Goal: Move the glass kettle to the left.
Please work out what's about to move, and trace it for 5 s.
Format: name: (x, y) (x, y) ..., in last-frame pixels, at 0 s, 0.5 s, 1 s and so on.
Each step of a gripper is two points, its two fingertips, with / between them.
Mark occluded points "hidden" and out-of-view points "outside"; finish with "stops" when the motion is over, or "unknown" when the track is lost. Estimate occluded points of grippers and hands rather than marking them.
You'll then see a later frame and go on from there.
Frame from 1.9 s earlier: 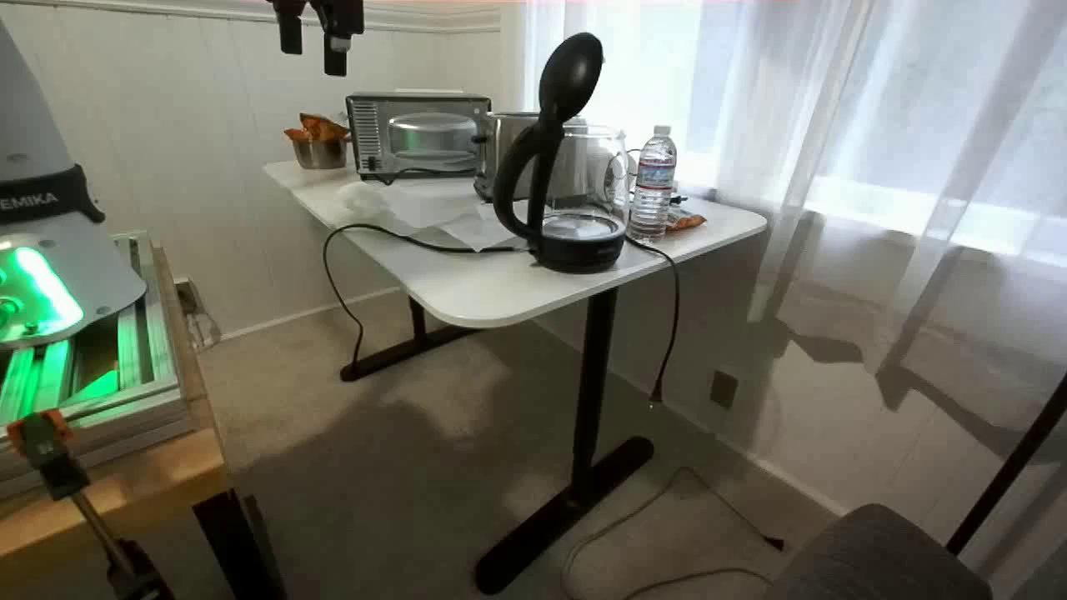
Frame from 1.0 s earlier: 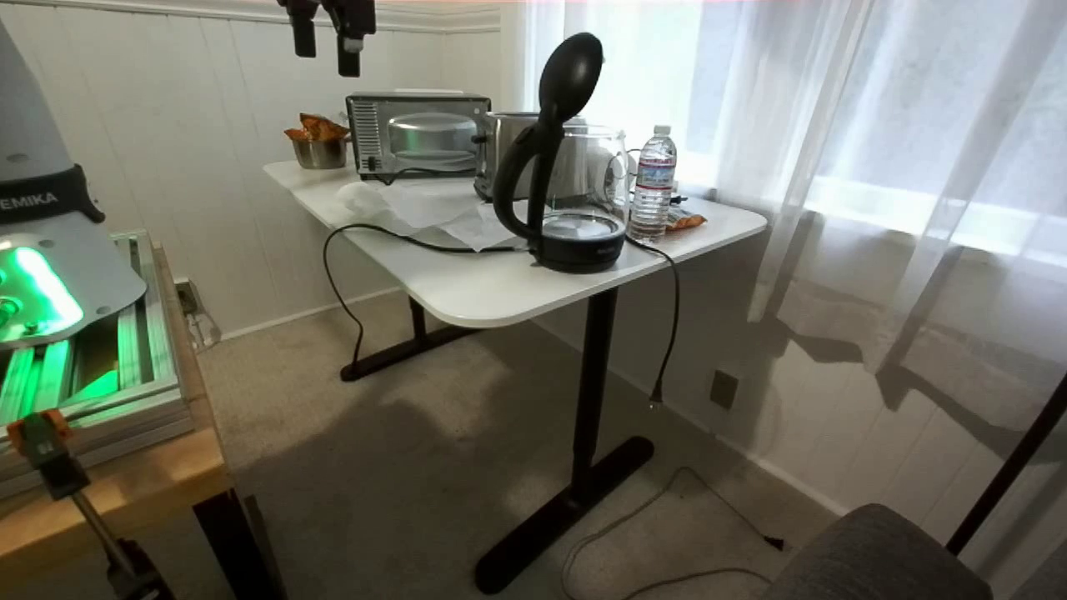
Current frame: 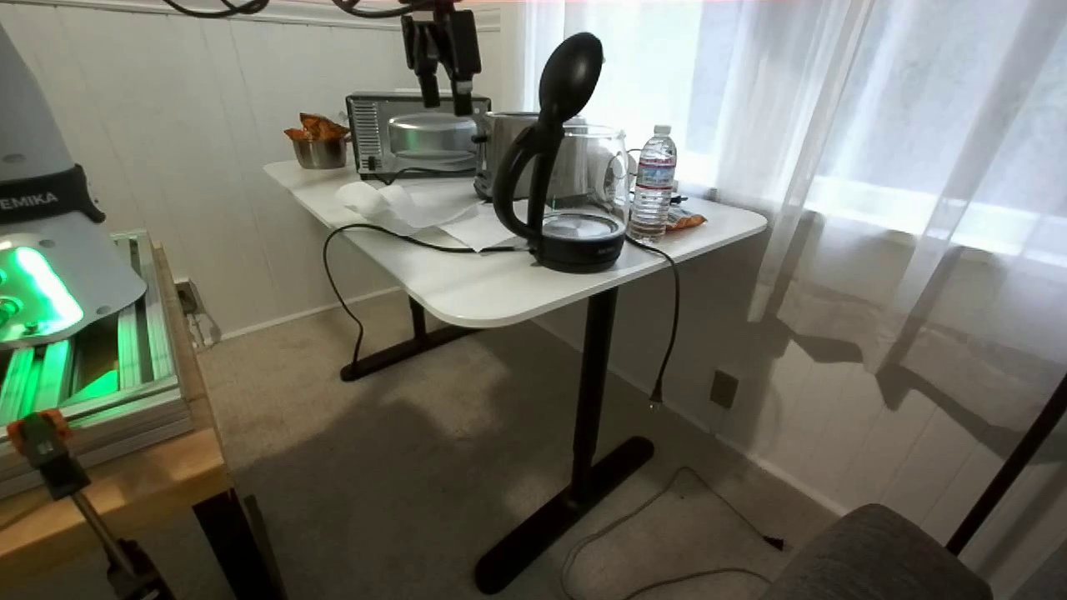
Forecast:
glass kettle with black handle: (568, 175) (568, 175) (568, 175) (569, 174) (570, 174) (571, 173) (572, 171) (574, 169) (570, 162) (545, 140) (462, 132)
gripper: (464, 115)/(435, 108) (513, 124)/(482, 121) (538, 143)/(506, 139) (544, 156)/(523, 152) (550, 155)/(534, 152) (565, 155)/(540, 150) (559, 157)/(544, 154) (560, 156)/(545, 154) (552, 147)/(537, 145) (537, 125)/(521, 124) (457, 118)/(438, 116)

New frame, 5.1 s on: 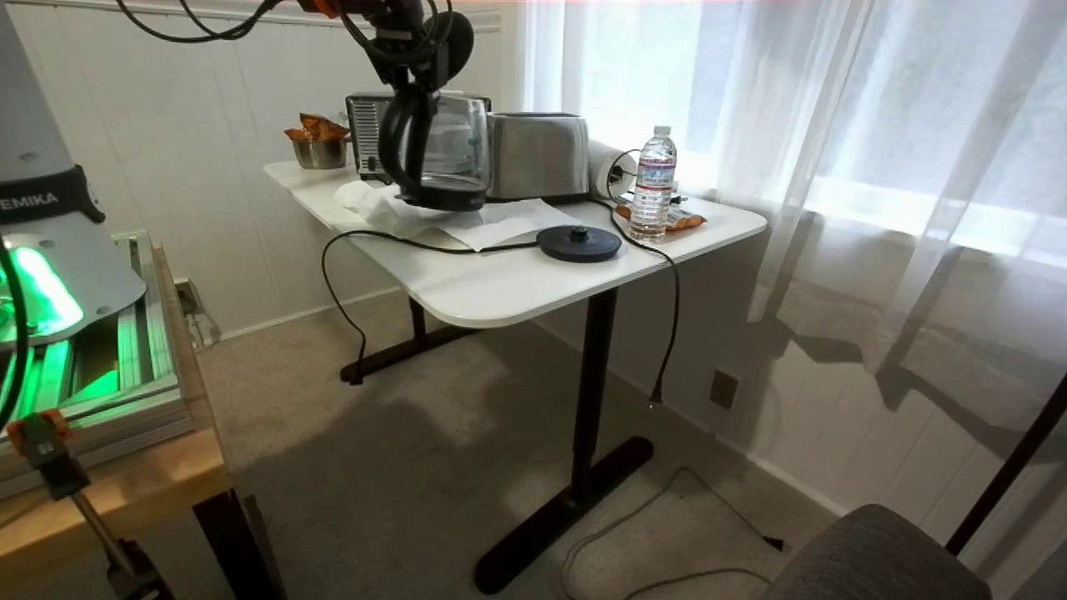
glass kettle with black handle: (437, 132) (378, 109) (355, 106) (350, 113) (327, 115) (304, 116) (312, 125) (335, 136) (356, 134) (350, 137) (346, 137)
gripper: (432, 115)/(412, 112) (371, 83)/(349, 81) (359, 93)/(337, 90) (351, 105)/(328, 102) (317, 104)/(293, 103) (298, 104)/(274, 102) (323, 122)/(301, 122) (338, 128)/(318, 128) (359, 130)/(339, 131) (351, 131)/(330, 132) (358, 125)/(326, 126)

